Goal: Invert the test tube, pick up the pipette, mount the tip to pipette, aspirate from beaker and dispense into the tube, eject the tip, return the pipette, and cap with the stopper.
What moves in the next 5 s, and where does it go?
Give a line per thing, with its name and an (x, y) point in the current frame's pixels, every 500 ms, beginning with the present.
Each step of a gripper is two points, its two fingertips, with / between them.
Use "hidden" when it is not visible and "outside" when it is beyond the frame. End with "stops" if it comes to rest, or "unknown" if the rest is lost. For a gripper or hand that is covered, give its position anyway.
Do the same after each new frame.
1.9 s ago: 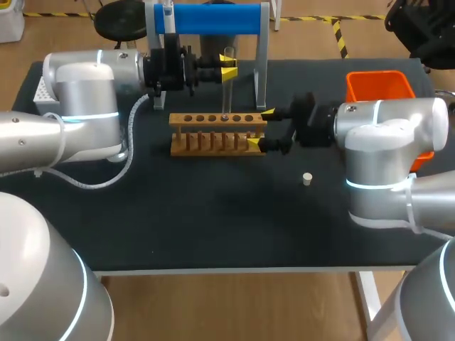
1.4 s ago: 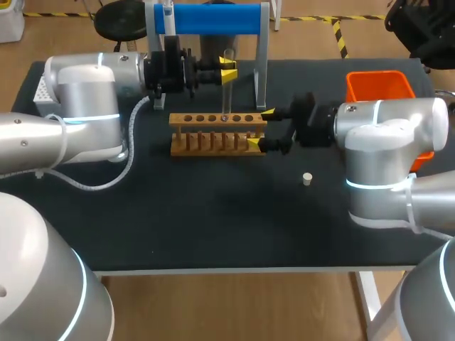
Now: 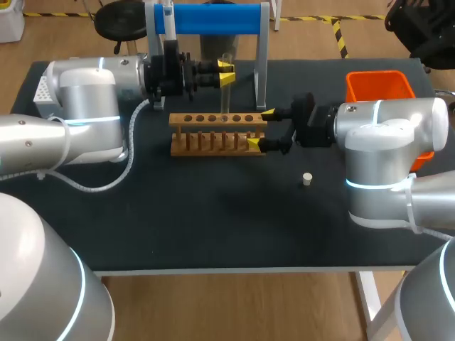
clear glass test tube: (226, 90) (225, 91) (224, 93) (223, 95) (223, 96) (223, 97) (224, 99) (224, 102) (224, 104) (224, 107) (224, 109)
robot's left gripper: (234, 68)/(235, 74) (233, 71)/(234, 76) (232, 74)/(233, 79) (231, 77)/(232, 82) (230, 78)/(231, 84) (230, 80)/(231, 85) (231, 82)/(232, 87) (232, 85)/(233, 90) (232, 87)/(233, 92) (232, 89)/(232, 94) (231, 90)/(232, 97)

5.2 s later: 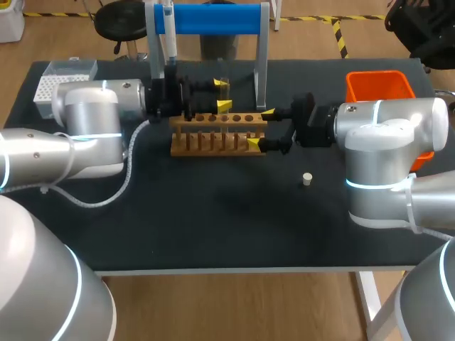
robot's left gripper: (230, 87)/(232, 100) (205, 80)/(211, 103) (161, 85)/(174, 108) (149, 86)/(165, 108) (66, 81)/(93, 99) (38, 77)/(69, 86) (40, 77)/(71, 83) (47, 80)/(76, 85) (51, 78)/(80, 84) stops

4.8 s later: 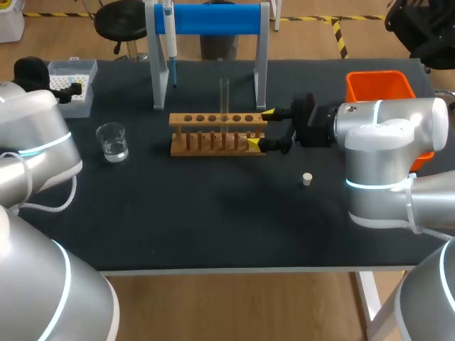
robot's left gripper: (51, 78)/(80, 83) (51, 78)/(80, 84) (54, 76)/(82, 81) (62, 76)/(76, 78) (62, 74)/(75, 76) (64, 75)/(76, 77) (65, 75)/(77, 77) (65, 75)/(76, 77) (70, 77)/(72, 77) (69, 74)/(71, 74) (68, 69)/(70, 69)

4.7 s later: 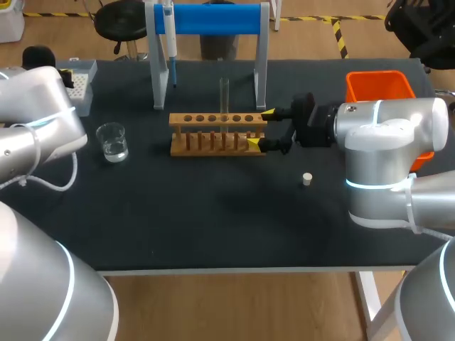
translucent blue pipette tip: hidden hidden hidden hidden (77, 68) (75, 68) (98, 75) (137, 88) (176, 99) (199, 102) (199, 102)
robot's left gripper: (68, 72)/(70, 72) (67, 67)/(69, 67) (66, 62)/(68, 62) (66, 56)/(68, 57) (84, 54)/(85, 56) (75, 55)/(76, 57) (101, 63)/(102, 64) (143, 80)/(144, 82) (181, 87)/(182, 89) (205, 92)/(206, 94) (205, 92)/(206, 94)

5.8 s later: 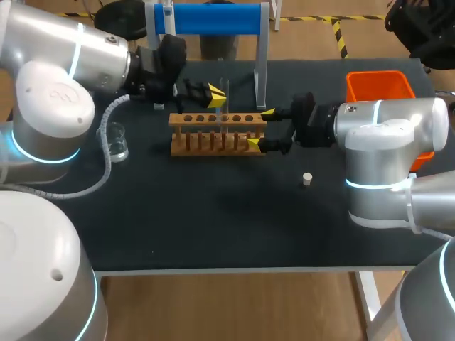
translucent blue pipette tip: (218, 108) (220, 110) (220, 110) (220, 110) (220, 110) (220, 110) (220, 110) (220, 110) (220, 110) (220, 110) (253, 116)
robot's left gripper: (223, 97)/(224, 99) (227, 99)/(228, 101) (228, 99)/(228, 101) (228, 100)/(228, 101) (228, 100)/(228, 101) (228, 100)/(228, 101) (228, 100)/(228, 101) (228, 100)/(228, 101) (228, 100)/(228, 101) (227, 99)/(228, 101) (224, 91)/(232, 110)
robot's right gripper: (247, 141)/(259, 118) (247, 141)/(258, 118) (254, 141)/(260, 113) (259, 133)/(259, 104) (240, 128)/(237, 100) (226, 125)/(223, 102) (217, 120)/(215, 105) (212, 118)/(210, 105) (209, 118)/(207, 107) (208, 114)/(208, 112) (225, 118)/(225, 116)

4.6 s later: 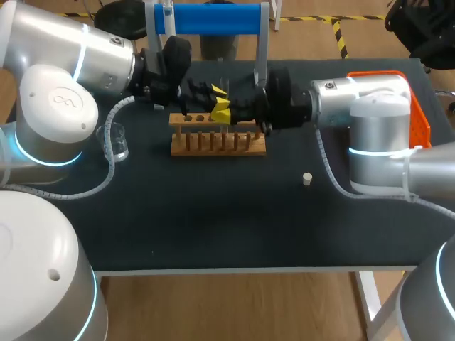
translucent blue pipette tip: (220, 110) (261, 118) (302, 126) (331, 136) (355, 144) (358, 147) stops
robot's left gripper: (227, 98)/(229, 103) (224, 89)/(232, 112) (223, 88)/(233, 114) (223, 88)/(233, 114) (223, 88)/(233, 114) (223, 88)/(233, 114) (223, 88)/(233, 114) (197, 73)/(212, 97) (153, 60)/(176, 81) (140, 50)/(169, 63) (140, 41)/(172, 49)
robot's right gripper: (209, 114)/(208, 112) (234, 119)/(234, 118) (288, 125)/(287, 123) (328, 135)/(328, 134) (342, 147)/(341, 145) (345, 148)/(344, 146) stops

